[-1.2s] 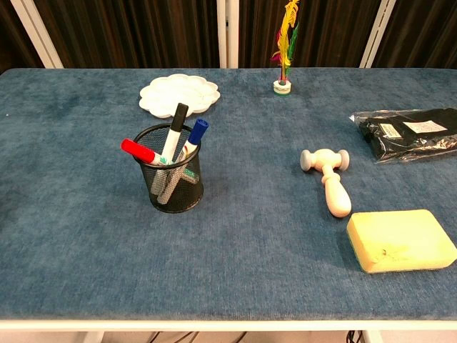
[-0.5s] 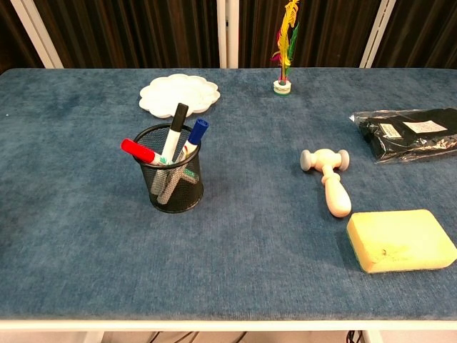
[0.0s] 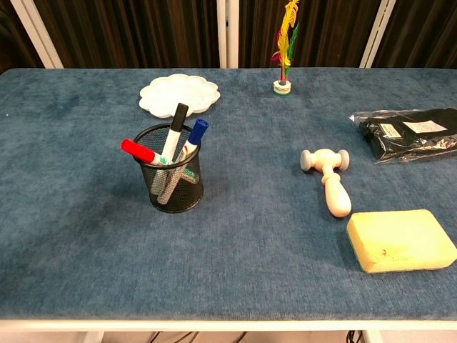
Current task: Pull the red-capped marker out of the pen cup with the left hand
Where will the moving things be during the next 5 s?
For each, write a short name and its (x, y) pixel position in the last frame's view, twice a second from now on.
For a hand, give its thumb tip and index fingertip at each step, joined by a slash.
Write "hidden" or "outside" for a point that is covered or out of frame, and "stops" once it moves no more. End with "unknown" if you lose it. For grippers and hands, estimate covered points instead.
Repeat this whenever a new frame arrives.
red-capped marker: (161, 162) (161, 162) (161, 162) (162, 162) (162, 162) (161, 162) (158, 156) (127, 84) (99, 61) (82, 127) (69, 157)
left robot hand: outside (88, 154)/(125, 97) (122, 159)/(149, 119) (131, 157)/(148, 130) (134, 157)/(143, 139) (136, 158)/(138, 145) (135, 152)/(138, 139) (91, 72)/(95, 59) (63, 47)/(66, 35) (57, 108)/(62, 65) (37, 119)/(51, 31)

